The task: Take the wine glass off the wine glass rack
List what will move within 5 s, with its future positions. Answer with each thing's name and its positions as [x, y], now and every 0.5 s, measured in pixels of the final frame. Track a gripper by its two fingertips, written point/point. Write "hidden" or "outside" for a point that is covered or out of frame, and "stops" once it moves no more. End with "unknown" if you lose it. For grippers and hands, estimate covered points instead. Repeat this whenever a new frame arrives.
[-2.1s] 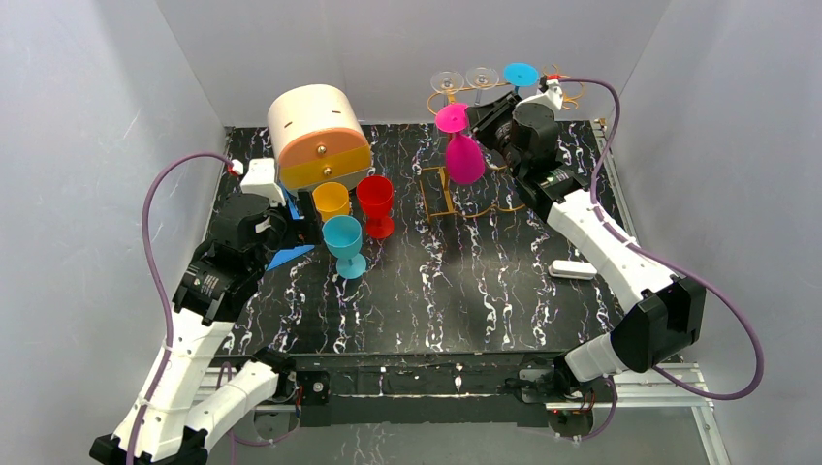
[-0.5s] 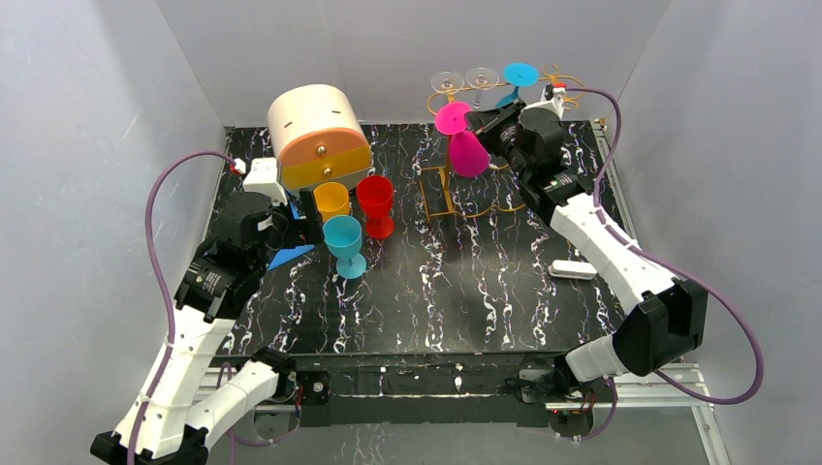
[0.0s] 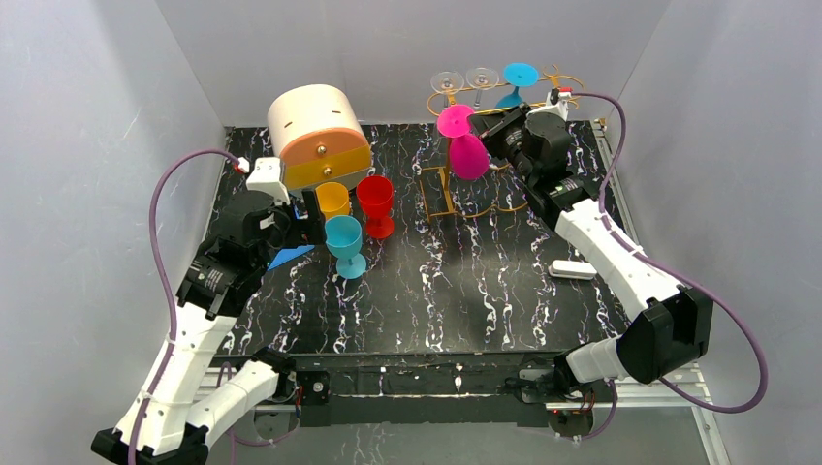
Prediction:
magenta wine glass: [465, 146] [463, 159] [460, 180] [456, 202] [437, 226] [430, 233] stops
robot's left gripper: [278, 217]/[323, 215] [282, 217]/[326, 216] [291, 216]/[334, 217] [330, 210]/[366, 218] [381, 223]/[402, 233] [415, 234]/[420, 237] [420, 233]/[422, 234] [423, 236]/[424, 236] stops
robot's right gripper: [471, 117]/[471, 117] [472, 118]/[472, 118] [470, 124]/[470, 124] [459, 183]/[459, 183] [443, 214]/[443, 214] [434, 223]/[435, 223] [434, 226]/[434, 226] [436, 230]/[438, 225] [441, 255]/[442, 251] [428, 255]/[428, 254] [429, 251]/[429, 251]

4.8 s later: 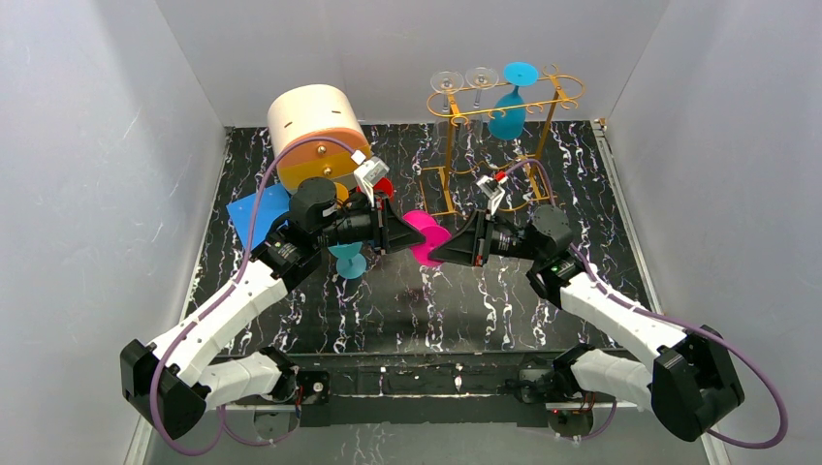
magenta wine glass: [425, 236] [425, 235] [426, 235] [428, 237] [425, 242] [415, 262] [408, 277] [414, 267] stops
robot's left gripper: [425, 237]/[426, 238] [425, 237]/[426, 238] [425, 238]/[426, 238] [396, 222]/[419, 234] [367, 213]/[403, 220] [360, 213]/[399, 214] [360, 211]/[396, 217] [379, 224]/[406, 233] [402, 240]/[412, 245] [401, 248]/[402, 248] [400, 248]/[402, 248]
robot's right gripper: [428, 252]/[428, 251] [429, 252]/[429, 251] [428, 257]/[428, 257] [432, 264]/[432, 264] [434, 295]/[434, 295] [434, 310]/[434, 310] [428, 297]/[428, 297] [432, 288]/[432, 288] stops

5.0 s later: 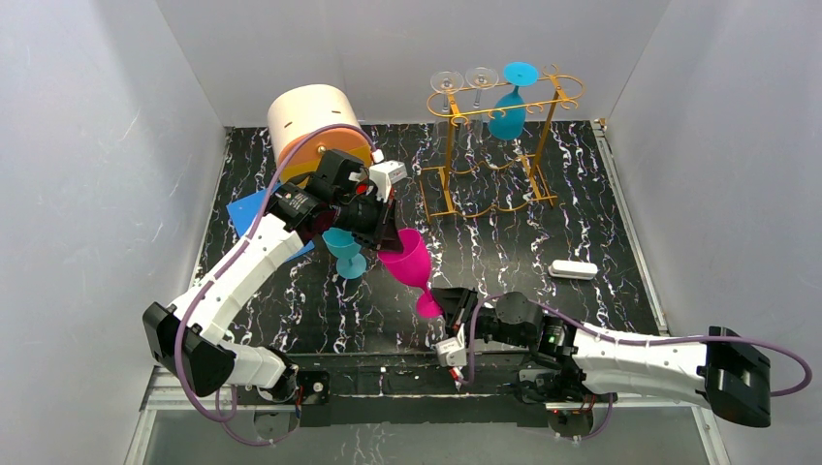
magenta wine glass: [411, 267] [411, 267] [411, 263] [410, 258] [409, 254] [404, 249] [398, 245] [394, 241] stops
robot's left gripper: [402, 249]/[403, 249] [404, 247]/[405, 248] [401, 244]/[403, 244] [397, 238]/[398, 239] [395, 236]/[397, 236] [388, 235]/[390, 236] [381, 230]/[383, 231] [375, 226]/[377, 227] [373, 224]/[376, 224] [366, 218]/[379, 220] [364, 206]/[385, 209]
robot's right gripper: [430, 295]/[429, 292] [431, 299]/[430, 291] [435, 303]/[434, 293] [439, 300]/[441, 279] [457, 270]/[472, 247] [455, 247]/[491, 229] [484, 228]/[518, 233] [491, 227]/[522, 239] [492, 225]/[521, 238] [493, 217]/[523, 229] [491, 215]/[521, 228]

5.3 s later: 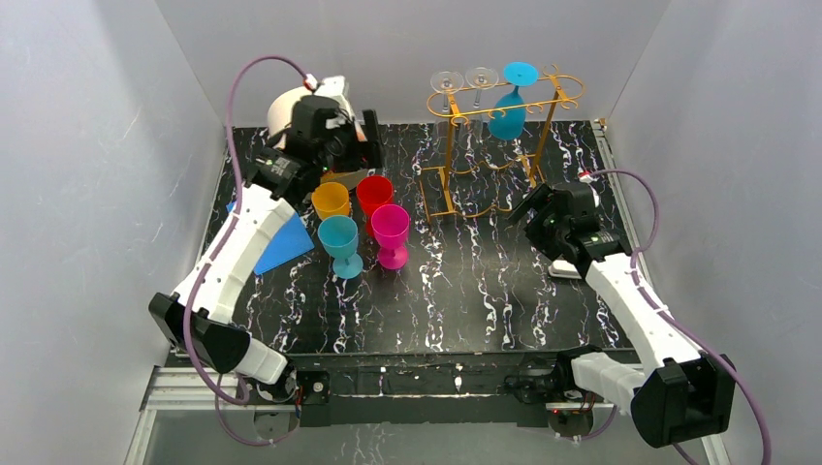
robot's left gripper: [349, 156]/[387, 152] [375, 125]/[404, 118] [406, 106]/[427, 96] [428, 104]/[443, 97] [446, 116]/[457, 110] [457, 125]/[465, 118] [476, 138]/[483, 129] [482, 139]/[491, 128] [458, 143]/[478, 135] [399, 84]/[418, 74] [425, 104]/[440, 93]
robot's right gripper: [506, 216]/[531, 240] [527, 204]/[543, 233] [536, 187]/[550, 216] [533, 187]/[549, 215] [531, 176]/[548, 202] [532, 168]/[550, 192] [534, 157]/[552, 182] [534, 153]/[552, 176] [542, 161]/[560, 186] stops

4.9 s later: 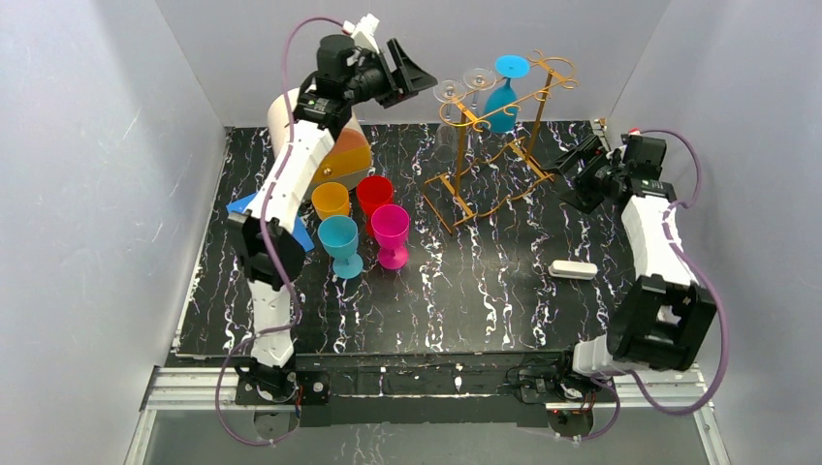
clear wine glass: [446, 123] [446, 123] [446, 121] [449, 123] [461, 130] [456, 133] [447, 138] [461, 142] stops
clear wine glass: [473, 112] [473, 112] [473, 110] [475, 111] [483, 118] [481, 122] stops
robot's left gripper: [417, 90]/[434, 80] [428, 95]/[441, 84] [436, 88]/[443, 80] [446, 93]/[449, 89] [453, 94]/[454, 92] [459, 107]/[461, 104] [455, 118]/[461, 110] [455, 108]/[464, 101] [459, 112]/[461, 111] [459, 111]/[462, 109] [453, 109]/[457, 105]
robot's right gripper: [544, 167]/[560, 194] [540, 176]/[554, 202] [535, 189]/[548, 216] [533, 193]/[547, 221] stops

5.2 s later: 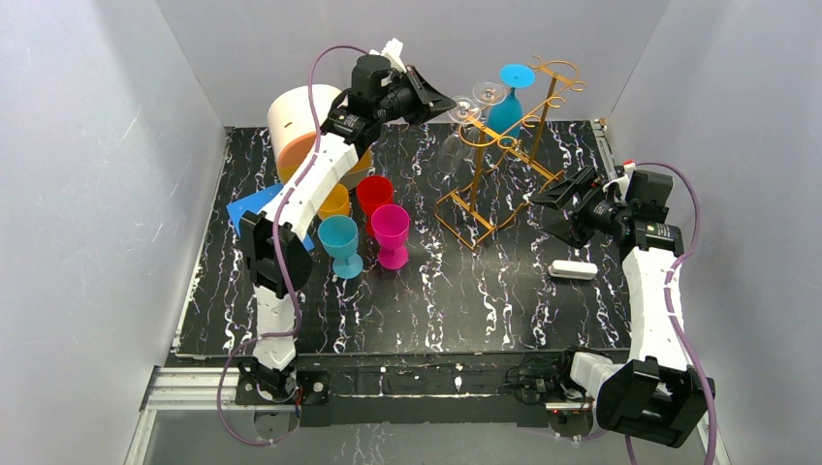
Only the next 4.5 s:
clear wine glass: [453, 139] [459, 133] [452, 123] [440, 121] [428, 141] [414, 168] [444, 194] stops
robot's left gripper: [454, 105]/[455, 104] [455, 98]/[456, 97] [439, 77]/[440, 75] [432, 83]/[433, 81] [409, 97]/[410, 96] [413, 147]/[414, 146] [440, 167]/[441, 166] stops
robot's right gripper: [532, 197]/[545, 225] [532, 197]/[545, 224] [532, 193]/[544, 219] [532, 177]/[542, 199] [520, 185]/[527, 201] [472, 197]/[480, 211] [466, 179]/[472, 192] [474, 177]/[483, 193] [465, 180]/[470, 191] [450, 188]/[452, 196]

